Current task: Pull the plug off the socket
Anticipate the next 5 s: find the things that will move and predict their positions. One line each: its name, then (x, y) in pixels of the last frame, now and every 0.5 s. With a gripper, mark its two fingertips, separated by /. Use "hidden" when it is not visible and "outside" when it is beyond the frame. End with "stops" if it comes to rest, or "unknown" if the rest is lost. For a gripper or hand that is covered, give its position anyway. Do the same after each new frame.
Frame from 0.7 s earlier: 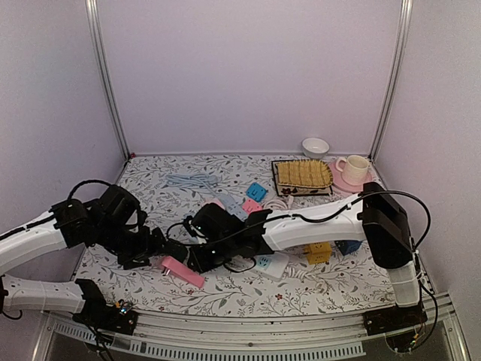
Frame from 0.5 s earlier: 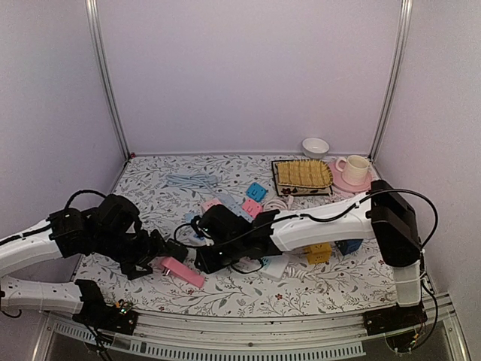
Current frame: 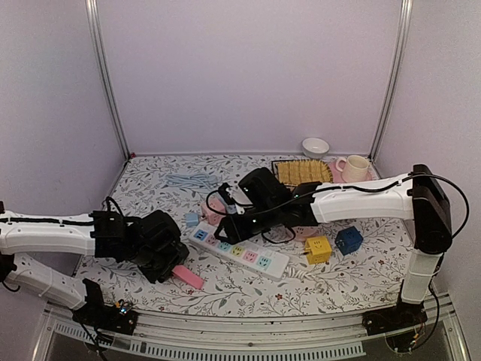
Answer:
pink triangular socket: (181, 270) (187, 260) (194, 252) (202, 247) (209, 240) (210, 234) (190, 240) (163, 254) (156, 257) stops
dark green cube plug: (176, 250) (188, 236) (198, 225) (207, 220) (217, 214) (227, 210) (251, 208) (264, 222) (260, 232) stops
robot's left gripper: (174, 273)/(182, 263) (179, 263)/(185, 256) (187, 255)/(194, 250) (189, 251)/(196, 246) (199, 243)/(205, 238) (203, 236)/(210, 233) (178, 242)/(188, 241) (147, 231)/(176, 222) (119, 203)/(144, 190) (97, 202)/(121, 196) (104, 195)/(129, 192)
robot's right gripper: (215, 237)/(228, 232) (199, 239)/(219, 230) (195, 223)/(211, 222) (203, 217)/(216, 216) (218, 209)/(230, 208) (231, 207)/(241, 207) (237, 204)/(252, 204) (276, 203)/(302, 203) (355, 181)/(381, 184) (366, 194)/(391, 196) (365, 186)/(390, 186)

